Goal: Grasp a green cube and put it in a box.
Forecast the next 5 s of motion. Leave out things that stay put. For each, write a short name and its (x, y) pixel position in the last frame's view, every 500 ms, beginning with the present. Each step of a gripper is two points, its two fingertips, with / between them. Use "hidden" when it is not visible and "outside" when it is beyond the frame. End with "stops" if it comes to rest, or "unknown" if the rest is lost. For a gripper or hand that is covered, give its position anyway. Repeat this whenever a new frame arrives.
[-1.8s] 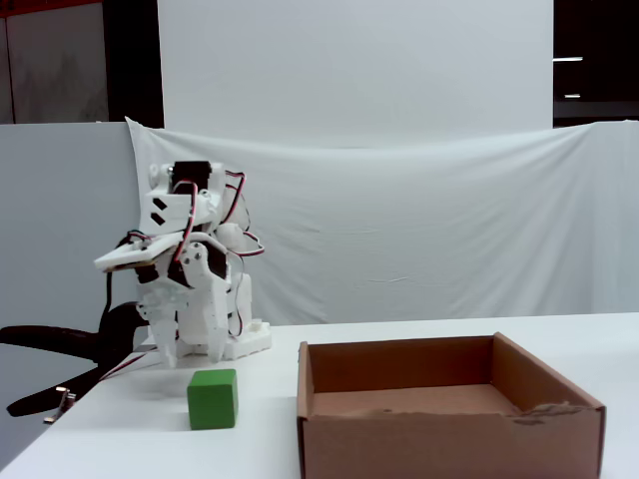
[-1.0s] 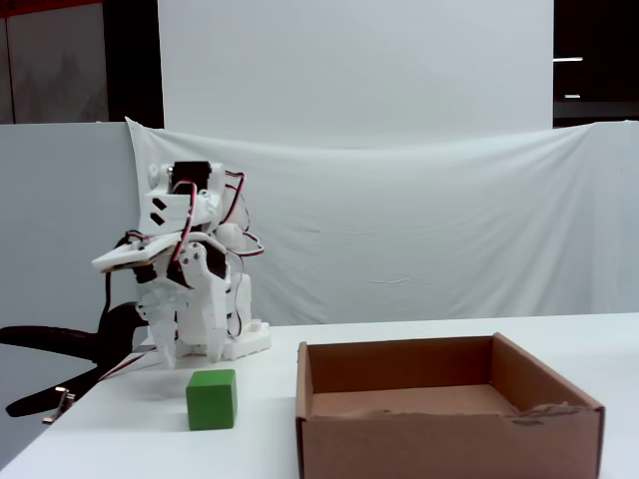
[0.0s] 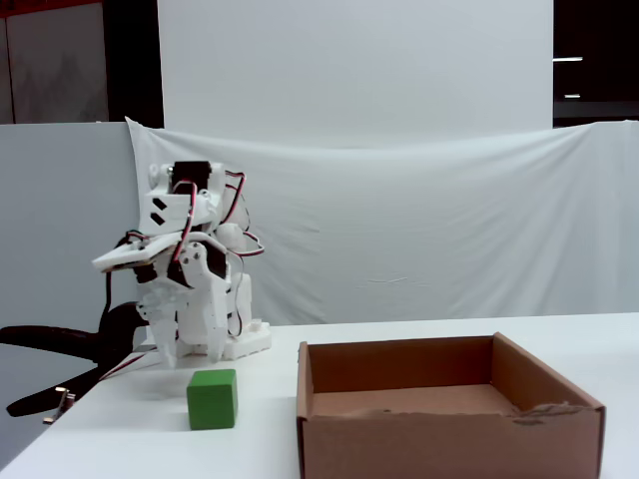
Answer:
green cube: (212, 399) (212, 399) (212, 399) (212, 399) (212, 399) (212, 399) (212, 399) (210, 395) (206, 383) (202, 372) (228, 337)
white robot gripper: (172, 367)/(216, 361) (187, 366)/(234, 359) (193, 353)/(243, 345) (173, 359)/(240, 348) (160, 368)/(241, 354) (170, 387)/(250, 376) (177, 394)/(246, 387) (179, 394)/(242, 389) (175, 382)/(237, 380) (172, 371)/(232, 370) (196, 337)/(261, 331)

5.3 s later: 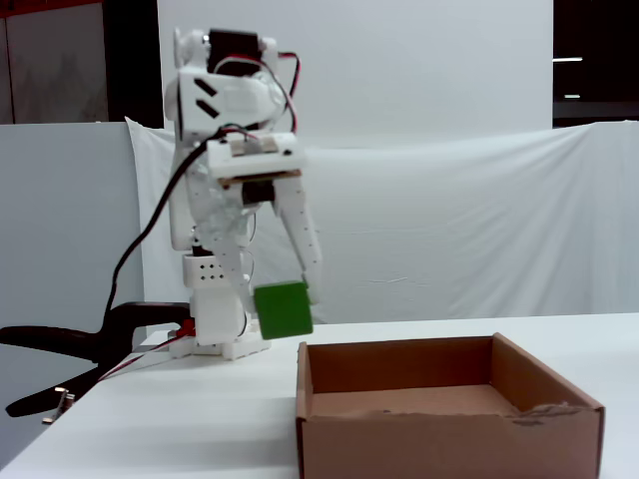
green cube: (283, 310) (374, 314) (380, 349) (386, 384) (388, 398) stops
white robot gripper: (253, 312)/(315, 303) (343, 320)/(402, 300) (351, 358)/(411, 339) (358, 395)/(420, 377) (322, 378)/(386, 360) (258, 324)/(323, 307) (217, 336)/(269, 325) (184, 358)/(228, 356) (179, 370)/(215, 367) (177, 369)/(216, 363) (175, 368)/(218, 359)

